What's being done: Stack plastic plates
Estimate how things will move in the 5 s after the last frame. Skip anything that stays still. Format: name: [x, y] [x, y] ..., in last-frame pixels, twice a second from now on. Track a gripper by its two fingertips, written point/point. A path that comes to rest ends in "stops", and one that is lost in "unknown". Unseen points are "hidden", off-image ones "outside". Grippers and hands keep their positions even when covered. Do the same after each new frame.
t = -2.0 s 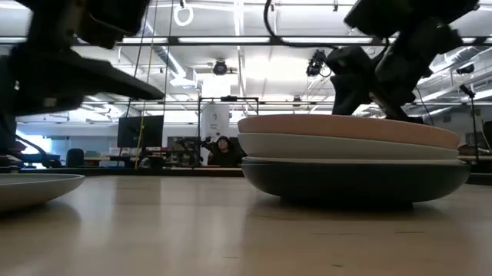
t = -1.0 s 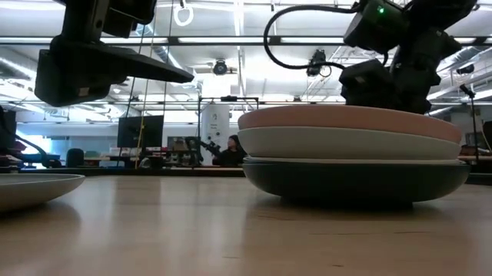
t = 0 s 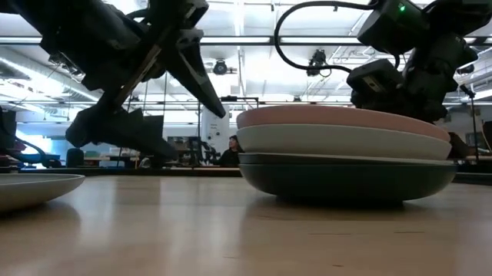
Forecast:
pink plastic plate: [343, 130] [337, 97] [322, 114] [325, 128] [320, 134] [322, 135] [340, 118] [351, 110] [382, 110] [381, 115] [381, 115]
white plastic plate: [344, 146] [337, 110] [322, 125] [325, 140] [322, 146] [324, 148] [343, 136] [353, 131] [382, 129] [381, 133] [381, 133]
dark gray plate with light rim: [346, 169] [332, 132] [318, 156] [315, 163] [315, 164] [334, 165] [343, 164] [345, 163] [378, 159] [377, 163] [377, 163]
dark green plastic plate: [347, 183] [333, 182] [319, 182] [316, 182] [316, 182] [335, 184] [345, 187] [348, 189] [378, 183] [377, 189] [377, 189]
robot's left gripper: [177, 155]/[220, 112] [166, 112]/[205, 58] [164, 145]/[213, 95] [214, 135]/[253, 86] [201, 148]/[244, 102] [212, 161]/[257, 115] [233, 200]/[283, 138] [210, 210]/[266, 142] [259, 195]/[294, 137] [248, 208]/[287, 150] [246, 210]/[287, 152]
robot's right gripper: [374, 165]/[389, 178] [377, 165]/[383, 170] [360, 154]/[363, 156] [379, 153]/[383, 157] [355, 140]/[370, 155] [345, 125]/[362, 145] [376, 143]/[396, 161] [382, 147]/[404, 164] [378, 144]/[400, 162] [386, 150]/[407, 166] [486, 142]/outside

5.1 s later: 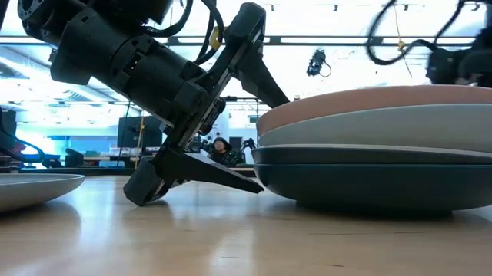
pink plastic plate: [381, 115] [381, 115] [379, 119] [376, 127] [373, 134] [255, 64] [161, 8] hidden hidden [5, 80] [21, 80]
white plastic plate: [381, 133] [381, 133] [378, 136] [374, 141] [371, 146] [252, 74] [137, 16] [33, 12] hidden [7, 95] [23, 100]
dark gray plate with light rim: [377, 163] [377, 163] [370, 161] [360, 157] [350, 153] [234, 86] [124, 32] [35, 31] hidden [14, 112] [29, 123]
dark green plastic plate: [377, 189] [377, 189] [370, 184] [359, 175] [347, 167] [227, 100] [114, 46] [33, 47] hidden [14, 129] [29, 143]
robot's left gripper: [246, 210]/[287, 152] [253, 208]/[293, 151] [254, 204]/[292, 149] [261, 193]/[292, 146] [268, 166]/[287, 137] [242, 114]/[260, 87] [48, 26]/outside outside outside outside outside
robot's right gripper: outside outside [479, 208]/[443, 198] [471, 205]/[437, 196] [490, 186]/[465, 180] outside/[480, 118] outside [488, 85]/outside [389, 31]/[406, 60] [386, 27]/[406, 57] [353, 38]/[370, 65]

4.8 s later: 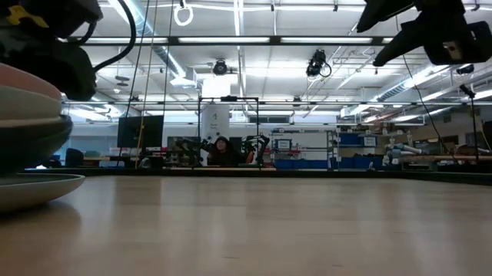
pink plastic plate: [25, 86] [15, 71] [32, 113] stops
white plastic plate: [27, 106] [18, 91] [33, 132] stops
dark gray plate with light rim: [32, 132] [24, 110] [35, 152] stops
dark green plastic plate: [32, 150] [24, 133] [35, 169] stops
robot's left gripper: outside outside [6, 150]/outside [74, 69]/[48, 9] outside outside outside outside outside outside outside
robot's right gripper: [361, 36]/[379, 63] [353, 41]/[369, 68] [360, 36]/[375, 65] [371, 31]/[384, 61] [355, 34]/[367, 61] [295, 46]/[308, 66] [261, 45]/[271, 62] [273, 16]/[276, 29] [268, 8]/[269, 16] outside outside

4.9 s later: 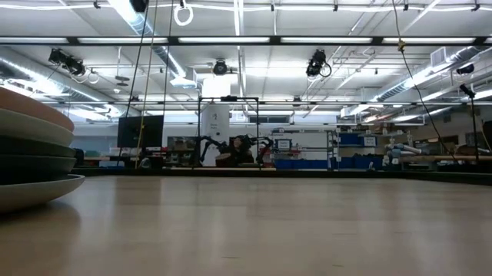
robot's left gripper: outside outside [162, 5]/[162, 4] outside [118, 10]/[118, 10] [119, 6]/[119, 5] [129, 2]/[129, 2] [130, 28]/[130, 27] [126, 49]/[126, 48] [117, 56]/[117, 56] [112, 60]/[112, 59]
robot's right gripper: outside outside outside outside [322, 24]/[322, 26] outside outside outside [403, 39]/[402, 40] [415, 56]/[414, 58] [415, 53]/[413, 55]

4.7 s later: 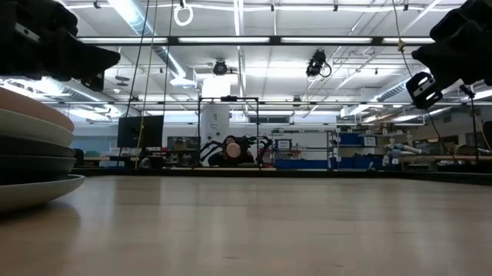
robot's left gripper: [119, 57]/[119, 57] [110, 54]/[110, 53] stops

